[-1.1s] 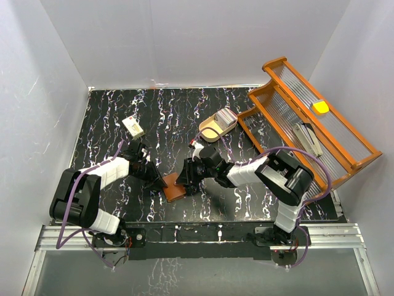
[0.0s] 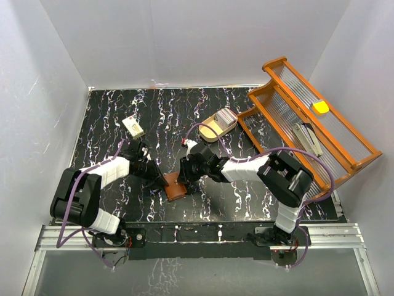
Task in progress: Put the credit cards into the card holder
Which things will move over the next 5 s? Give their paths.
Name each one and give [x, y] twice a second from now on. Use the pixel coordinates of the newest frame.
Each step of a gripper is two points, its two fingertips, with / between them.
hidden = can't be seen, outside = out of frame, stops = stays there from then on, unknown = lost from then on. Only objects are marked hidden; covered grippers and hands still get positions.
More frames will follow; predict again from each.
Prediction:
robot's left gripper: [165, 187]/[168, 185] [164, 184]/[169, 180] [169, 179]/[172, 177] stops

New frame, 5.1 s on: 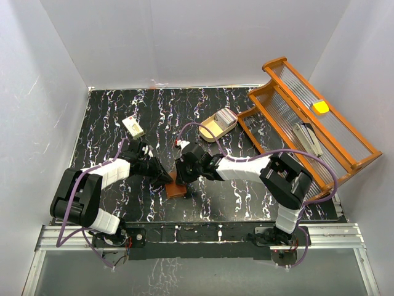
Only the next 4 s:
robot's left gripper: [170, 182]/[172, 180] [170, 182]/[172, 180] [170, 182]/[172, 180] [170, 182]/[172, 180] [170, 182]/[172, 180] [167, 179]/[171, 176] [147, 155]/[161, 147] [137, 149]/[156, 143] [139, 159]/[157, 152]
robot's right gripper: [176, 182]/[179, 181] [177, 182]/[180, 181] [178, 182]/[180, 181] [178, 182]/[180, 181] [178, 184]/[180, 183] [178, 181]/[180, 180] [181, 159]/[193, 154] [197, 148]/[220, 143] [202, 151]/[224, 147]

